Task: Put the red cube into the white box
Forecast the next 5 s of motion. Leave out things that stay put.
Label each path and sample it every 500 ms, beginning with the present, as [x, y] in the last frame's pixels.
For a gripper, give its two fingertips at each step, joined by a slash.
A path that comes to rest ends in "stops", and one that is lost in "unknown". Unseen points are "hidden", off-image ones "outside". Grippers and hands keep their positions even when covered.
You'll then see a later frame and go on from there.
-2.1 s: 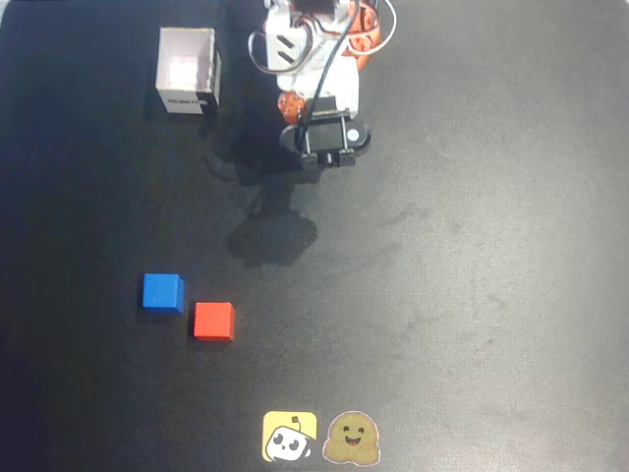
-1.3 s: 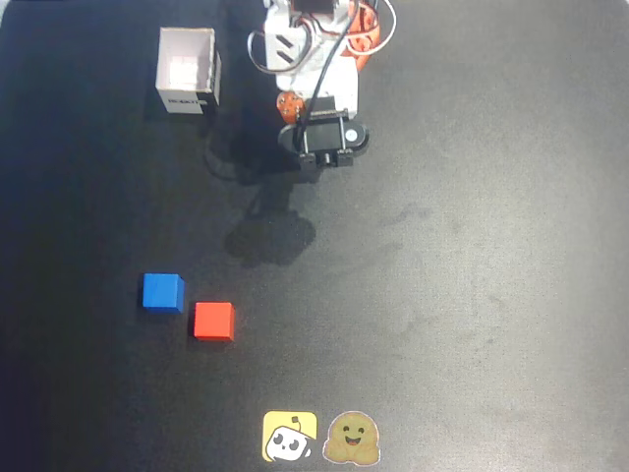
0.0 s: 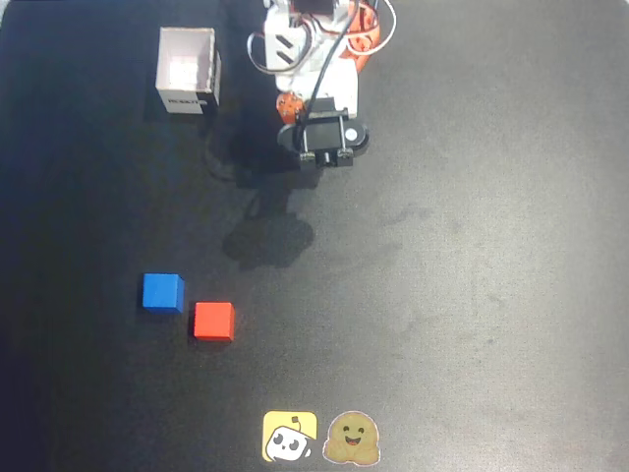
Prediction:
gripper: [320, 167]/[320, 167] [317, 178]/[317, 178] [280, 208]/[277, 208] [221, 260]/[218, 260] [210, 293]/[208, 293] [221, 303]/[219, 303] [208, 307]/[193, 303] [227, 317]/[198, 310] [237, 319]/[208, 313] [237, 323]/[209, 317] [234, 305]/[203, 298]

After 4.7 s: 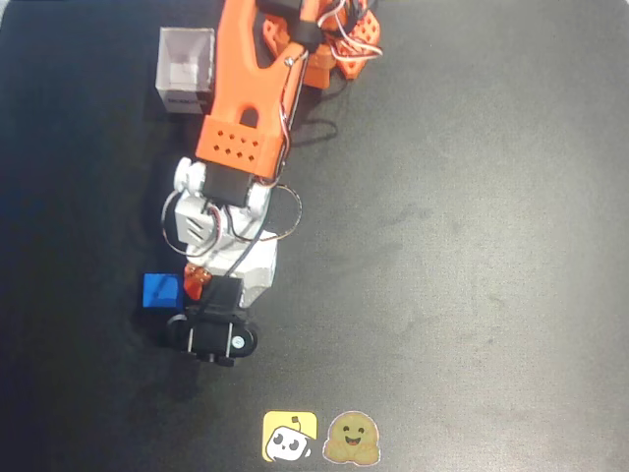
red cube: hidden hidden hidden hidden [214, 322] [214, 322] [218, 323] [213, 315] [182, 275] [160, 207] [161, 130]
gripper: [237, 313]/[208, 306] [235, 307]/[204, 299] [221, 308]/[190, 301] [223, 324]/[190, 317] [237, 329]/[203, 323] [237, 335]/[203, 329] [235, 340]/[208, 335] [230, 331]/[209, 326] [197, 299]/[176, 293] [167, 231]/[146, 224] [173, 155]/[154, 145]

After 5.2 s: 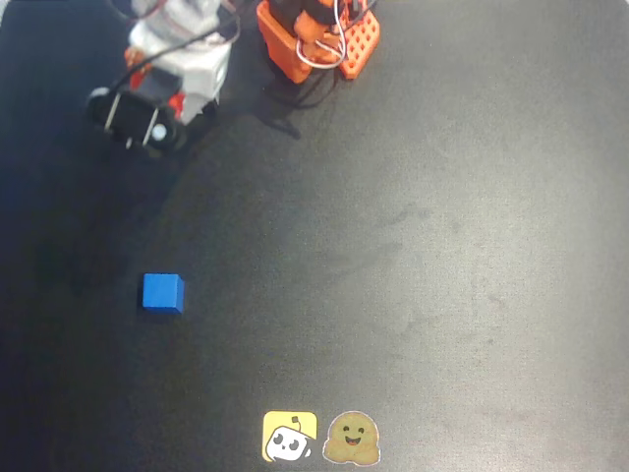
red cube: [164, 100] [166, 73] [173, 53] [179, 51] [183, 55] [194, 67] hidden [194, 67] stops
gripper: [175, 126]/[155, 115] [176, 88]/[158, 77] [193, 63]/[176, 50] [190, 63]/[174, 49] [187, 67]/[165, 49] [186, 69]/[186, 69] [187, 155]/[187, 155] [290, 197]/[290, 197] [308, 166]/[308, 166] [315, 166]/[315, 166] [316, 165]/[316, 165]

